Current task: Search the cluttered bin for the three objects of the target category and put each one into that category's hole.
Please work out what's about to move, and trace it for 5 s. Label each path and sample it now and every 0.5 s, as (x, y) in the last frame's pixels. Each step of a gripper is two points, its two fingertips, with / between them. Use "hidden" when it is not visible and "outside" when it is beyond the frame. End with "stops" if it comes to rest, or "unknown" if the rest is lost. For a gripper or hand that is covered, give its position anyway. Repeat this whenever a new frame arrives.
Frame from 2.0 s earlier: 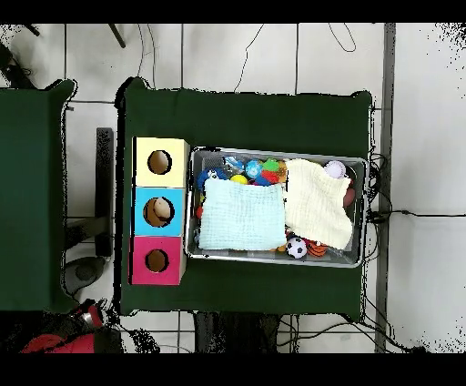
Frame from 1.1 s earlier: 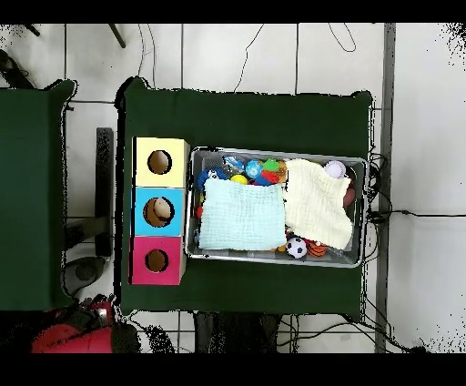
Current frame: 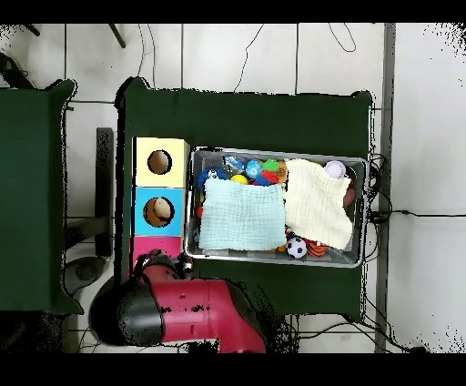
orange bowl: hidden hidden hidden hidden (4, 130) (1, 247) (1, 254) stops
gripper: (168, 251)/(186, 252) (199, 236)/(216, 237) (220, 235)/(236, 235) (230, 241)/(245, 240) (223, 244)/(238, 241) (209, 238)/(222, 234) (209, 237)/(222, 232) (210, 232)/(222, 226) (215, 228)/(227, 223) stops

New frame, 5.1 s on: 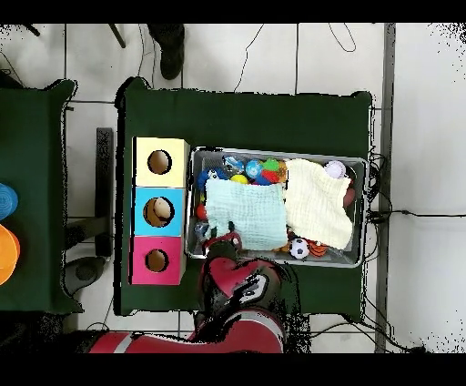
light blue cloth: (246, 216) (246, 215) (246, 215) (250, 212) (255, 208) (257, 205) (263, 199) (271, 196) (276, 197) (285, 198) (303, 201)
gripper: (219, 226)/(231, 222) (227, 221)/(227, 221) (228, 221)/(228, 221) (244, 219)/(244, 219) (257, 198)/(257, 198) (255, 187)/(255, 187) (269, 183)/(269, 183) (287, 184)/(287, 184) (290, 187)/(290, 187) (304, 188)/(304, 188) (327, 196)/(327, 196)

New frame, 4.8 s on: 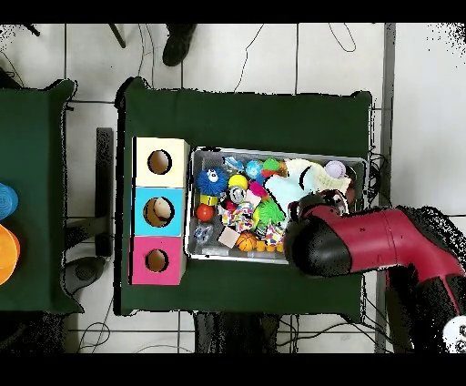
light blue cloth: (298, 199) (313, 207) (312, 210) (303, 212) (288, 217) (271, 220) (240, 224) (224, 231) stops
gripper: (316, 192)/(316, 192) (335, 202)/(335, 202) (328, 206)/(328, 206) (317, 208)/(317, 208) (303, 216)/(303, 216) (281, 228)/(281, 228) (251, 233)/(251, 233) (219, 235)/(219, 235) (211, 236)/(211, 236) stops

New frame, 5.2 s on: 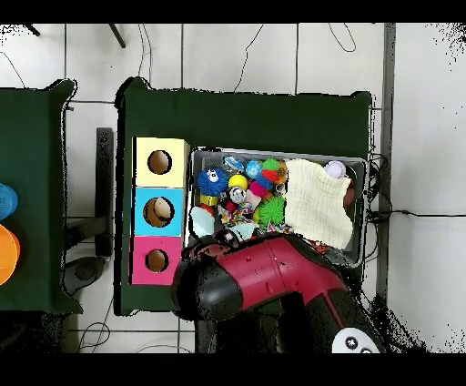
gripper: (213, 236)/(213, 236) (213, 232)/(218, 229) (209, 233)/(224, 225) (212, 232)/(227, 223) (233, 213)/(250, 206) (258, 196)/(275, 189) (277, 189)/(293, 182) (280, 186)/(295, 178) (273, 182)/(286, 172) (271, 180)/(283, 171) (280, 179)/(291, 169)

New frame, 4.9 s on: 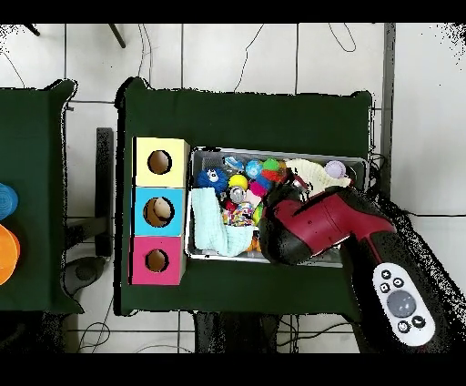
gripper: (278, 178)/(289, 168) (291, 185)/(301, 175) (295, 198)/(305, 188) (293, 213)/(305, 205) (280, 220)/(292, 214) (258, 219)/(271, 214) (239, 215)/(252, 209) (233, 213)/(244, 204) (249, 207)/(260, 198) (275, 204)/(286, 195) (294, 201)/(306, 194)

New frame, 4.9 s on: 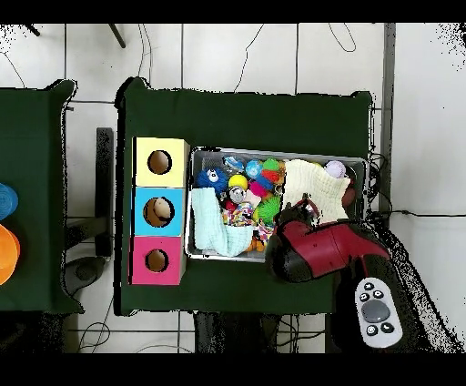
cream cloth: (315, 202) (315, 202) (315, 202) (315, 203) (315, 205) (312, 204) (293, 202) (271, 204) (268, 205) (266, 203) (262, 201)
gripper: (293, 201)/(306, 194) (293, 208)/(305, 201) (290, 208)/(302, 202) (293, 207)/(297, 204) (295, 206)/(295, 206) (293, 206)/(293, 206) (269, 204)/(269, 204) (247, 204)/(247, 204) (245, 205)/(245, 205) (248, 204)/(248, 204) (247, 201)/(247, 201)

